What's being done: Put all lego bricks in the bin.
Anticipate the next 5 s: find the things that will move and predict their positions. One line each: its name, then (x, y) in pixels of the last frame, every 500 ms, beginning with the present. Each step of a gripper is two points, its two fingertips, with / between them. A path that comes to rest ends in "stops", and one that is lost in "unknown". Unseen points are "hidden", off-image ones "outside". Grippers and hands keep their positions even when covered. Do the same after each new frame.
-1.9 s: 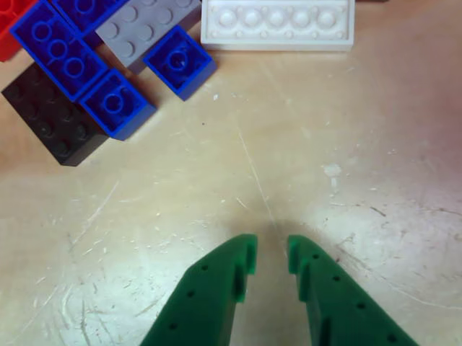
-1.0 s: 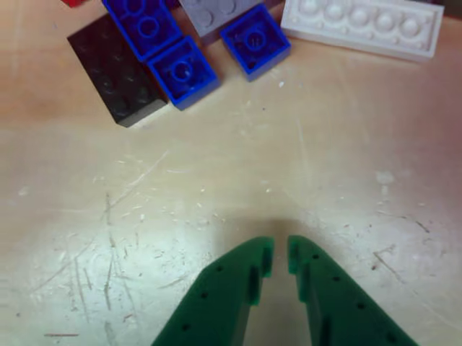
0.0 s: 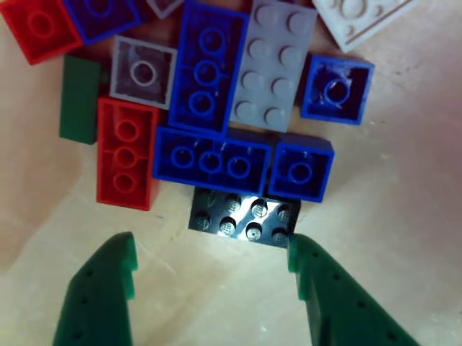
black 2x4 brick: (244, 215) (237, 243) (235, 243) (235, 239) (241, 237) (181, 146) (80, 14) hidden hidden hidden (239, 107)
blue 2x2 brick: (301, 168) (279, 189) (378, 168) (455, 149) hidden hidden (346, 207) (260, 211) (245, 240) (262, 244) (261, 243)
blue 2x4 brick: (212, 159) (186, 189) (310, 160) (427, 179) (458, 247) hidden (293, 179) (183, 179) (148, 195) (260, 209) hidden
red 2x4 brick: (127, 154) (96, 174) (247, 139) (393, 153) (437, 218) hidden (249, 142) (113, 134) (63, 147) (201, 168) hidden
blue 2x2 brick: (336, 89) (311, 114) hidden hidden hidden hidden (387, 174) (309, 165) (285, 178) (284, 166) hidden
white 2x6 plate: (377, 3) (352, 13) hidden hidden hidden hidden (436, 131) (404, 100) (392, 107) (382, 97) hidden
blue 2x4 brick: (207, 70) (176, 101) (315, 93) (424, 83) hidden hidden (320, 127) (212, 105) (177, 107) (285, 143) hidden
light gray 2x4 brick: (274, 66) (244, 92) (361, 97) (453, 97) hidden hidden (356, 143) (267, 121) (241, 123) (327, 159) hidden
light gray 2x2 brick: (143, 72) (106, 90) (266, 79) (393, 68) hidden hidden (289, 101) (160, 73) (113, 79) (242, 121) hidden
green 2x3 brick: (82, 99) (42, 133) (212, 107) (375, 124) (419, 185) hidden (232, 104) (84, 81) (31, 90) (181, 126) hidden
red 2x2 brick: (41, 24) (10, 59) (199, 51) (379, 79) (431, 137) hidden (239, 53) (81, 8) (22, 9) (181, 67) hidden
blue 2x2 brick: (101, 6) (48, 24) (233, 30) (412, 73) (460, 136) hidden (281, 53) (141, 5) (90, 4) (232, 66) hidden
gray 2x4 brick: (165, 2) (121, 3) (286, 11) (417, 16) hidden hidden (326, 49) (209, 3) (170, 3) (287, 65) hidden
green gripper: (127, 234)/(295, 235) (166, 231)/(296, 235) (174, 231)/(296, 236) (174, 231)/(295, 236) (161, 232)/(295, 236) (123, 235)/(294, 236) (115, 237)/(294, 237) (161, 232)/(294, 236) (206, 231)/(295, 236) (227, 232)/(296, 236) (225, 232)/(295, 236)

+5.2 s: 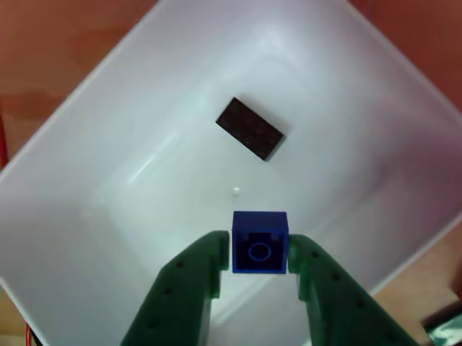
black 2x4 brick: (251, 129) (193, 75) hidden hidden hidden (249, 82) (245, 112) hidden hidden hidden hidden
blue 2x2 brick: (260, 242) (211, 132) hidden hidden hidden (262, 150) (258, 192) hidden hidden hidden hidden
blue 2x4 brick: hidden (403, 265) (231, 149) (233, 203) (234, 247) (216, 235) (147, 185) hidden hidden hidden hidden
red 2x4 brick: hidden (373, 230) (165, 98) (163, 118) (217, 161) (442, 281) (402, 276) (225, 80) (271, 183) (265, 238) (231, 250)
blue 2x2 brick: hidden (459, 275) (352, 143) (351, 168) (351, 188) hidden hidden (394, 115) (455, 173) (448, 200) hidden
white 2x6 plate: hidden hidden (449, 86) (451, 113) (453, 135) hidden hidden (455, 48) hidden (455, 141) hidden
blue 2x4 brick: hidden (432, 227) (271, 68) (266, 95) (263, 118) hidden hidden (314, 55) (362, 128) (337, 144) hidden
light gray 2x4 brick: hidden (452, 244) (323, 86) (324, 111) (324, 130) hidden hidden (367, 64) (424, 127) (394, 164) hidden
light gray 2x2 brick: hidden (408, 209) (220, 39) (220, 59) (219, 74) hidden hidden (273, 22) (307, 103) (273, 131) hidden
green 2x3 brick: hidden (366, 203) (142, 43) (133, 70) (187, 121) (434, 253) (393, 242) (194, 46) (226, 141) (211, 145) (271, 162)
red 2x2 brick: hidden (382, 171) hidden hidden (199, 54) (453, 217) (458, 256) hidden (212, 69) (177, 87) (239, 112)
blue 2x2 brick: hidden (413, 175) hidden hidden (207, 4) hidden hidden hidden (272, 36) (233, 66) hidden
gray 2x4 brick: hidden (443, 170) (282, 1) (278, 4) (275, 6) hidden hidden hidden (334, 12) (284, 40) hidden
green gripper: (223, 232)/(294, 236) (119, 237)/(294, 237) (130, 234)/(294, 235) (152, 232)/(295, 235) (170, 231)/(296, 236) (157, 233)/(296, 236) (120, 236)/(294, 236) (187, 230)/(294, 235) (196, 230)/(294, 235) (218, 232)/(295, 236) (200, 233)/(295, 236)

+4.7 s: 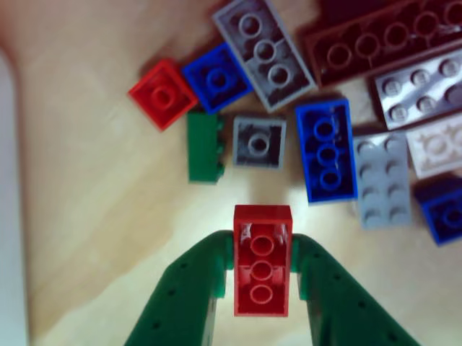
black 2x4 brick: hidden hidden (191, 92) hidden hidden hidden (211, 86) (217, 69) (156, 62) hidden hidden
blue 2x2 brick: hidden hidden (222, 156) hidden hidden hidden (219, 130) (235, 136) (186, 133) hidden hidden
blue 2x4 brick: hidden hidden (119, 194) hidden hidden hidden (141, 147) (123, 155) (68, 168) hidden hidden
red 2x4 brick: (262, 260) (210, 244) (158, 227) hidden hidden hidden (151, 171) (142, 190) (94, 205) hidden hidden
blue 2x2 brick: (445, 210) hidden hidden (246, 120) (235, 177) (248, 226) (262, 237) (261, 237) (204, 227) hidden hidden
white 2x6 plate: (455, 141) hidden hidden (310, 45) (306, 102) (325, 159) hidden hidden hidden hidden (200, 173)
blue 2x4 brick: (326, 151) hidden hidden (135, 7) (117, 51) (138, 99) (321, 176) hidden (448, 214) (250, 189) (47, 202)
light gray 2x4 brick: (383, 180) hidden hidden (189, 58) (175, 111) (192, 159) (354, 213) hidden hidden hidden (106, 215)
light gray 2x2 brick: (259, 142) hidden hidden hidden (22, 30) (59, 51) (273, 143) hidden (411, 191) (209, 173) (5, 200)
green 2x3 brick: (205, 147) (316, 171) (426, 196) hidden hidden (18, 36) (229, 126) hidden (370, 182) hidden hidden
red 2x2 brick: (163, 94) (290, 123) (416, 151) hidden hidden hidden (369, 154) hidden (363, 138) hidden hidden
blue 2x2 brick: (217, 78) hidden hidden hidden hidden hidden (397, 159) hidden (403, 141) hidden hidden
gray 2x4 brick: (264, 52) hidden hidden hidden hidden (140, 2) (312, 96) hidden (440, 134) (222, 112) (4, 90)
green gripper: (227, 232)/(296, 236) (181, 233)/(295, 236) (135, 234)/(294, 236) (141, 233)/(294, 236) (161, 232)/(294, 235) (204, 232)/(295, 235) (227, 233)/(296, 236) (226, 233)/(296, 236) (145, 237)/(294, 236) (119, 236)/(294, 235) (145, 232)/(294, 235)

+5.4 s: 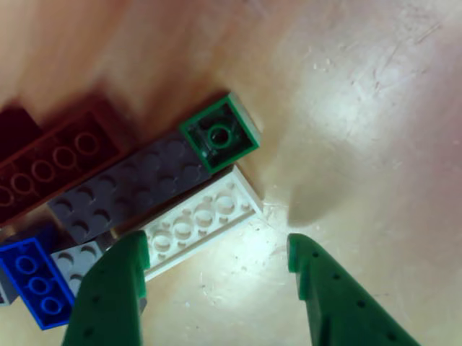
black 2x4 brick: hidden hidden hidden hidden (255, 124) (235, 134) hidden hidden hidden (263, 143) (280, 185)
blue 2x2 brick: hidden hidden hidden hidden (282, 181) (258, 180) hidden hidden hidden (273, 187) (287, 245)
blue 2x4 brick: hidden hidden hidden hidden (175, 218) (171, 223) hidden hidden hidden (180, 208) (178, 258)
red 2x4 brick: hidden hidden hidden hidden (200, 251) (191, 253) hidden hidden hidden (189, 239) (195, 295)
blue 2x2 brick: hidden hidden hidden hidden hidden (261, 277) hidden hidden hidden hidden (264, 339)
white 2x6 plate: (185, 228) (220, 242) (254, 257) (268, 253) (264, 236) (231, 208) hidden hidden hidden (239, 204) (246, 270)
blue 2x4 brick: (38, 280) (38, 290) (38, 301) hidden hidden hidden (141, 100) (175, 159) (204, 214) (206, 206) (200, 195)
light gray 2x4 brick: (97, 284) (98, 292) (99, 299) hidden hidden hidden (214, 131) (241, 189) (263, 242) (262, 231) (256, 215)
light gray 2x2 brick: (4, 290) (3, 301) (3, 311) hidden hidden hidden (52, 74) (128, 99) (201, 116) (424, 218) hidden
green 2x3 brick: hidden hidden hidden hidden hidden (459, 239) (3, 86) (78, 99) (158, 112) (394, 208) hidden
red 2x2 brick: hidden hidden hidden hidden hidden (456, 192) hidden hidden (133, 59) (391, 175) hidden
blue 2x2 brick: hidden hidden hidden hidden hidden hidden (11, 2) (91, 28) (178, 55) (422, 180) hidden
gray 2x4 brick: hidden hidden hidden hidden hidden hidden (88, 3) (152, 22) (219, 43) (451, 180) hidden
green gripper: (141, 232)/(294, 235) (180, 232)/(295, 235) (220, 232)/(296, 235) (212, 231)/(295, 235) (176, 232)/(294, 235) (114, 236)/(294, 235) (107, 237)/(294, 235) (137, 234)/(295, 235) (171, 231)/(297, 236) (148, 233)/(296, 236) (136, 234)/(294, 236)

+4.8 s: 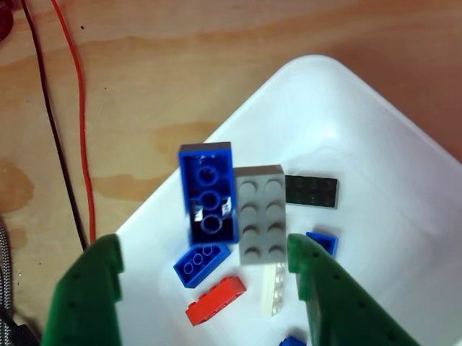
black 2x4 brick: (309, 192) (236, 175) hidden hidden hidden (297, 178) hidden hidden hidden hidden hidden
blue 2x2 brick: (320, 248) (238, 239) hidden hidden hidden (299, 232) hidden hidden hidden hidden hidden
blue 2x4 brick: (202, 261) (142, 254) hidden hidden hidden (222, 258) hidden hidden hidden hidden hidden
red 2x4 brick: (216, 301) (165, 287) hidden hidden hidden hidden hidden hidden hidden hidden hidden
blue 2x2 brick: (292, 344) (222, 331) hidden hidden hidden (306, 323) hidden hidden hidden hidden hidden
white 2x6 plate: (274, 272) (203, 267) hidden hidden hidden (282, 265) hidden hidden hidden hidden hidden
blue 2x4 brick: (209, 195) (187, 195) hidden hidden hidden (256, 201) hidden hidden hidden hidden hidden
light gray 2x4 brick: (261, 215) (250, 214) hidden hidden hidden (292, 200) hidden hidden hidden hidden hidden
light gray 2x2 brick: hidden hidden (183, 112) (238, 220) (271, 272) (327, 251) hidden hidden hidden hidden hidden
green 2x3 brick: hidden (445, 334) (131, 108) (189, 218) (358, 250) hidden hidden hidden (260, 294) (269, 307) (264, 276)
red 2x2 brick: hidden (440, 292) (95, 48) (135, 157) (185, 148) hidden hidden hidden hidden hidden hidden
blue 2x2 brick: hidden hidden (150, 43) (199, 152) (238, 142) hidden hidden hidden hidden hidden hidden
gray 2x4 brick: hidden hidden (200, 26) (254, 135) (285, 126) hidden hidden hidden hidden hidden hidden
green gripper: (113, 236)/(294, 236) (171, 231)/(293, 236) (137, 233)/(294, 235) (173, 231)/(295, 236) (224, 233)/(295, 236) (260, 236)/(294, 237) (263, 237)/(294, 237) (256, 236)/(294, 236) (249, 234)/(294, 235) (189, 232)/(294, 235) (190, 232)/(293, 235)

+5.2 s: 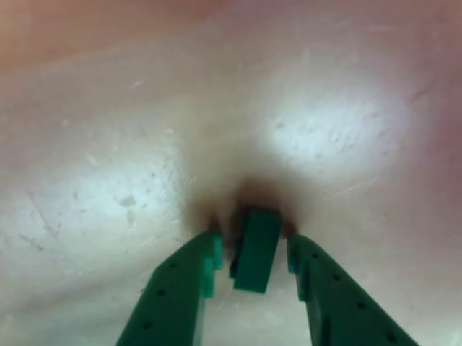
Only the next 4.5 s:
green 2x3 brick: (256, 250) (271, 244) hidden hidden hidden hidden hidden hidden hidden hidden
red 2x2 brick: hidden hidden hidden hidden (172, 164) (239, 226) (269, 279) (265, 258) (250, 227) (261, 249)
blue 2x2 brick: hidden (4, 44) (72, 78) (139, 113) (206, 147) (274, 191) (281, 208) (291, 168) (301, 145) (303, 189)
gray 2x4 brick: hidden (45, 36) (109, 65) (173, 95) (237, 124) (319, 156) (336, 177) (354, 156) (366, 150) (362, 203)
green gripper: (216, 232)/(293, 236) (243, 234)/(295, 236) (205, 234)/(295, 235) (167, 234)/(294, 235) (129, 234)/(293, 235) (149, 232)/(294, 235) (220, 234)/(295, 235) (226, 233)/(294, 235) (201, 231)/(294, 235) (228, 232)/(295, 236)

